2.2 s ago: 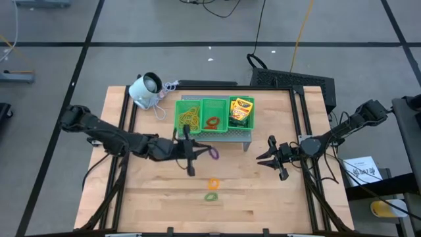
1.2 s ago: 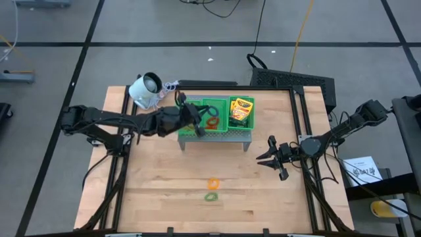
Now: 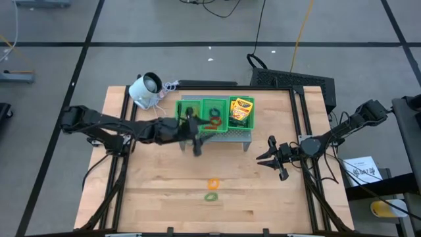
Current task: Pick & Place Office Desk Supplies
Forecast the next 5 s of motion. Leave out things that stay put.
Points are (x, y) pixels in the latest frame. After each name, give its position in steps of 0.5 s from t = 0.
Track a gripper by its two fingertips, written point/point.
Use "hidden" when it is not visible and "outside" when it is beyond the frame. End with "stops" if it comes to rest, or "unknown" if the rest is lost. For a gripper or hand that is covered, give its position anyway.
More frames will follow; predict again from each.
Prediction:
orange coil hair tie: (213, 184) (213, 184) (213, 184) (214, 183) (214, 181) (214, 178) (214, 174) (213, 161) (212, 130) (213, 114) (213, 110)
robot's left gripper: (213, 122)/(216, 133) (208, 164)/(206, 176) (209, 176)/(208, 187) (212, 176)/(212, 185) (210, 174)/(210, 181) (210, 176)/(210, 178) (212, 171)/(213, 172) (212, 158)/(212, 159) (210, 126)/(211, 127) (208, 104)/(209, 106) (207, 102)/(209, 103)

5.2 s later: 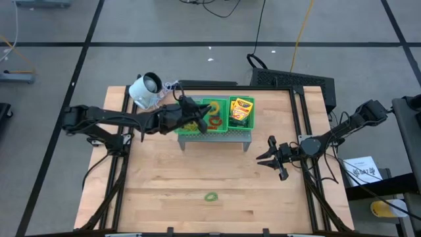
orange coil hair tie: (213, 108) (214, 109) (214, 120) stops
green coil hair tie: (211, 197) (211, 197) (211, 197) (211, 197) (211, 197) (211, 197) (212, 191) (213, 187) (214, 177) (216, 154) (216, 125)
robot's left gripper: (209, 104)/(211, 106) (211, 106)/(213, 108) (215, 112)/(218, 120) (213, 172)/(208, 183) (214, 188)/(210, 198) (211, 188)/(209, 197) (209, 183)/(208, 189) (211, 183)/(211, 184) (216, 179)/(216, 180) (215, 152)/(215, 154) (214, 119)/(215, 120)

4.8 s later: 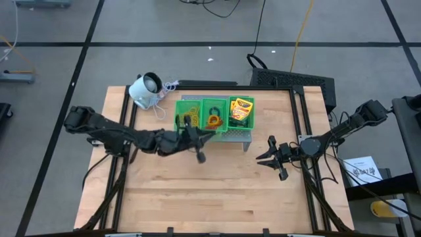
green coil hair tie: (216, 134) (216, 111) (215, 110) (213, 113) (211, 119) stops
robot's left gripper: (215, 131)/(215, 133) (212, 107)/(213, 108) (212, 104)/(213, 105) (212, 104)/(213, 105) (208, 109)/(212, 119) (158, 119)/(159, 130) (155, 126)/(154, 138) (159, 132)/(157, 144) (164, 137)/(162, 148) (165, 143)/(162, 154) (165, 145)/(161, 156)
robot's right gripper: (257, 163)/(256, 160) (257, 163)/(256, 160) (257, 163)/(256, 160) (257, 163)/(256, 160) (257, 163)/(256, 160) (257, 163)/(256, 160) (257, 161)/(256, 157) (258, 154)/(257, 151) (262, 153)/(261, 149) (265, 152)/(264, 149) (267, 155)/(267, 151)

